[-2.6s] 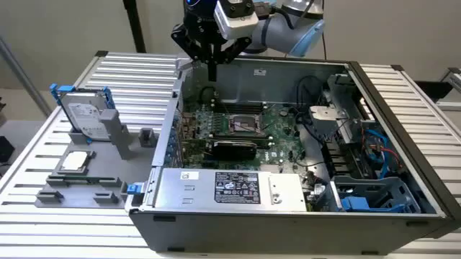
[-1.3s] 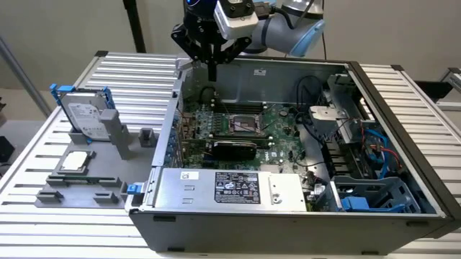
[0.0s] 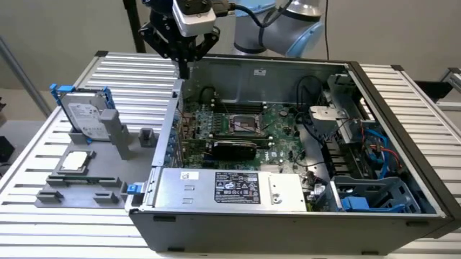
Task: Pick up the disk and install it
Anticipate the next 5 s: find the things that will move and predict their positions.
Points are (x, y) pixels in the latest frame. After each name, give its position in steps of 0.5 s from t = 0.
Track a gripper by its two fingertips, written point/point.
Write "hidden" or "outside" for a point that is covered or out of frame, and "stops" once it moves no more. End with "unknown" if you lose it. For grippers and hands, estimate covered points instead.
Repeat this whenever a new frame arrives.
black two-finger gripper: (183, 78)/(187, 78) (171, 76)/(176, 76) (159, 74)/(164, 74) (148, 72)/(152, 72) (136, 70)/(140, 69) (125, 69)/(129, 68) (113, 68)/(118, 67) (102, 68)/(107, 67) (92, 69)/(96, 68) (81, 70)/(86, 69) (71, 71)/(76, 71)

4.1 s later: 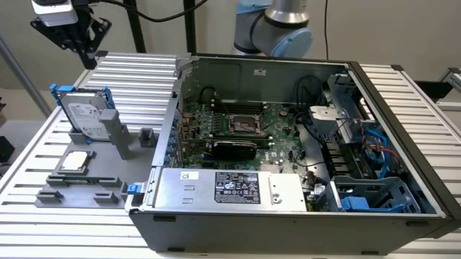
black two-finger gripper: (89, 69)/(94, 68) (79, 70)/(84, 70) (69, 72)/(74, 71) (60, 73)/(65, 72) (56, 75)/(61, 74) stops

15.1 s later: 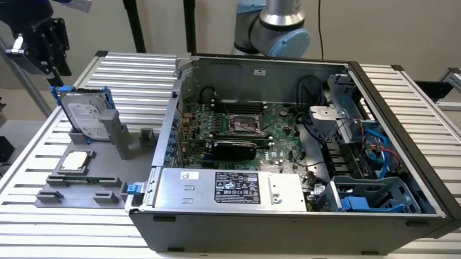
black two-finger gripper: (58, 86)/(67, 75) (59, 87)/(68, 76) (60, 90)/(70, 77) (62, 92)/(71, 80) (63, 95)/(72, 83) (64, 98)/(74, 86) (66, 102)/(75, 89) (67, 105)/(76, 92) (68, 106)/(77, 94) stops

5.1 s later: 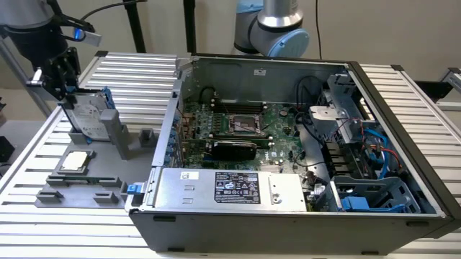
hard disk in blue caddy: (90, 114) (90, 114) (90, 115) (90, 115) (90, 115) (90, 115) (90, 115) (90, 115) (88, 112) (84, 104) (80, 97)
black two-finger gripper: (69, 109)/(78, 96) (70, 108)/(77, 98) (71, 108)/(76, 100) (71, 109)/(76, 100) (71, 109)/(76, 101) (70, 110)/(75, 102) (70, 110)/(75, 102) (70, 110)/(75, 102) (68, 106)/(73, 98) (63, 97)/(68, 90) (58, 88)/(63, 80)

